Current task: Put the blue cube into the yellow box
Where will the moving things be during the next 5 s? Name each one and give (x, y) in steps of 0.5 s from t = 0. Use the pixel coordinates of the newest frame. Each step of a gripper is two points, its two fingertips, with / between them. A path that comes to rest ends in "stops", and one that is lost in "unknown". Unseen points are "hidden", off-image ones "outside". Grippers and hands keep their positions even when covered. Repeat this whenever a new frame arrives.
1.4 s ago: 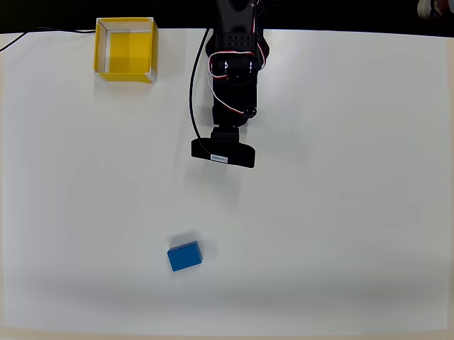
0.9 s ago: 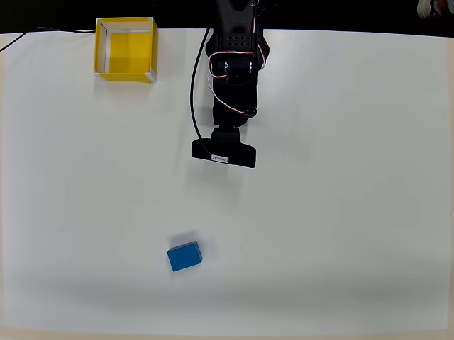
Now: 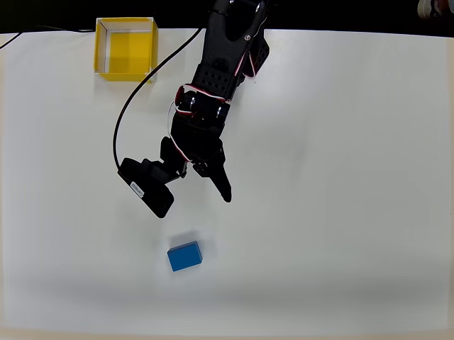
blue cube: (184, 256) (184, 256) (184, 256) (184, 256) (185, 258) (186, 259) (187, 261) (185, 256) (166, 263) (91, 202) (38, 123)
gripper: (187, 176)/(224, 202) (154, 205)/(176, 247) (152, 230)/(166, 273) (172, 250)/(187, 290) (192, 248)/(205, 284) (188, 245)/(198, 273) (183, 248)/(192, 272) (183, 248)/(190, 265) (171, 258)/(181, 274) (80, 211)/(88, 229) (27, 108)/(28, 128)

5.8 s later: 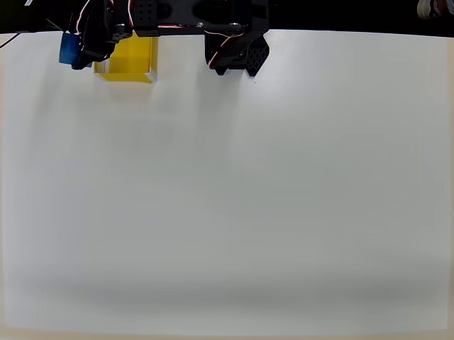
blue cube: (77, 50) (99, 47) (113, 45) (121, 47) (121, 57) (118, 62) stops
gripper: (77, 45)/(73, 64) (105, 41)/(102, 59) (115, 39)/(112, 57) (123, 42)/(120, 60) (123, 40)/(120, 69) (130, 28)/(130, 29) (128, 59)/(128, 59) (180, 139)/(180, 139) (225, 149)/(225, 149) (227, 131)/(227, 131) (227, 126)/(227, 126)

